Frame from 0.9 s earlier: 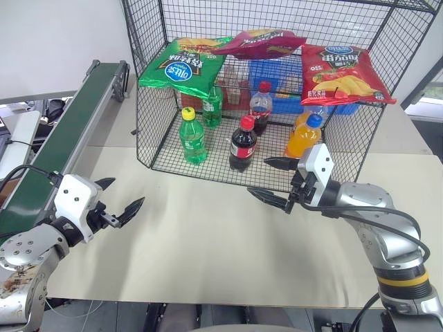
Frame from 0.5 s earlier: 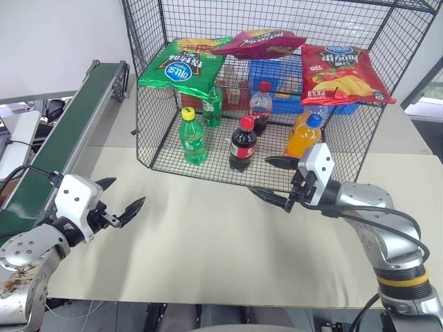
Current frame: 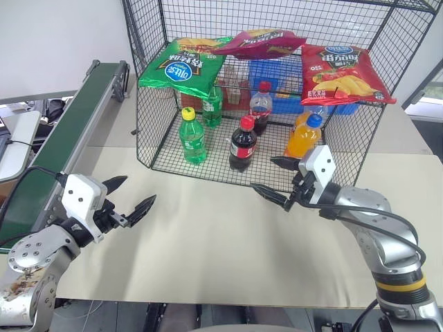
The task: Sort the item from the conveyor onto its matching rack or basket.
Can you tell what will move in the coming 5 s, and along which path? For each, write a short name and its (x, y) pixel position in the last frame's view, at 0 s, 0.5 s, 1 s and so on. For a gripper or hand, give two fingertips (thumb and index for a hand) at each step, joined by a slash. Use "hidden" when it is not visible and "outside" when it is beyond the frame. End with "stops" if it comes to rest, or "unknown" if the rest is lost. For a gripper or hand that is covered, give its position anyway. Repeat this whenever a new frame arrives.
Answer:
pink chip bag: (261, 44) (261, 44) (196, 13) (101, 31) (89, 62) (82, 88) (67, 112) (53, 137) (39, 164) (49, 153) (111, 98)
left gripper: (127, 176)/(156, 194) (130, 173)/(159, 191) (134, 173)/(163, 191) (136, 182)/(164, 199) (124, 183)/(154, 198) (86, 178)/(114, 185) (32, 174)/(47, 167) (0, 173)/(6, 159) (5, 178)/(13, 168) (24, 165)/(28, 162) (94, 97)/(99, 93)
right gripper: (270, 159)/(250, 184) (269, 153)/(248, 178) (268, 152)/(247, 175) (266, 149)/(245, 174) (260, 140)/(240, 169) (239, 126)/(222, 159) (207, 110)/(194, 149) (187, 100)/(175, 141) (187, 98)/(173, 139) (195, 94)/(180, 134) (225, 76)/(206, 115)
human hand: outside (208, 38)/(221, 41) outside (61, 33)/(58, 41) (59, 63)/(69, 76) (19, 85)/(12, 102) outside outside outside outside outside

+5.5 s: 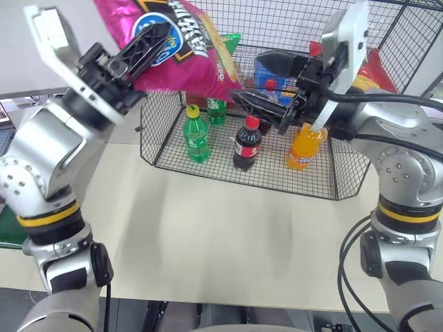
pink chip bag: (173, 44) (206, 45) (228, 46) (246, 47) (245, 49) (244, 50) (241, 51) (245, 51) (254, 53) (265, 58) (258, 57)
left gripper: (165, 30)/(170, 24) (196, 33)/(201, 28) (217, 40)/(221, 36) (235, 48)/(240, 41) (215, 61)/(229, 63) (195, 73)/(218, 84) (169, 75)/(197, 103) (157, 77)/(185, 107) (163, 80)/(189, 109) (171, 79)/(196, 108) (168, 81)/(192, 110)
right gripper: (255, 58)/(231, 95) (282, 49)/(248, 80) (299, 46)/(260, 73) (311, 45)/(269, 68) (295, 50)/(256, 79) (278, 56)/(244, 90) (261, 57)/(233, 102) (246, 72)/(238, 90) (255, 78)/(257, 83) (279, 87)/(276, 91) (279, 78)/(274, 90)

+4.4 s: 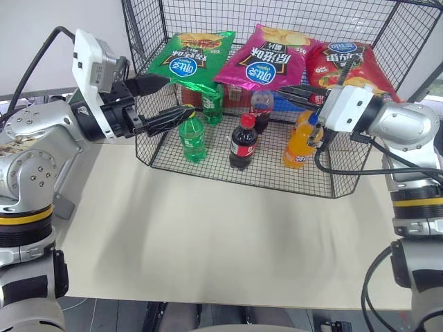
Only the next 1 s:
pink chip bag: (267, 59) (258, 57) (261, 58)
left gripper: (170, 80)/(195, 108) (173, 79)/(197, 109) (146, 88)/(172, 116)
right gripper: (280, 89)/(278, 93) (274, 82)/(272, 86) (299, 63)/(280, 105)

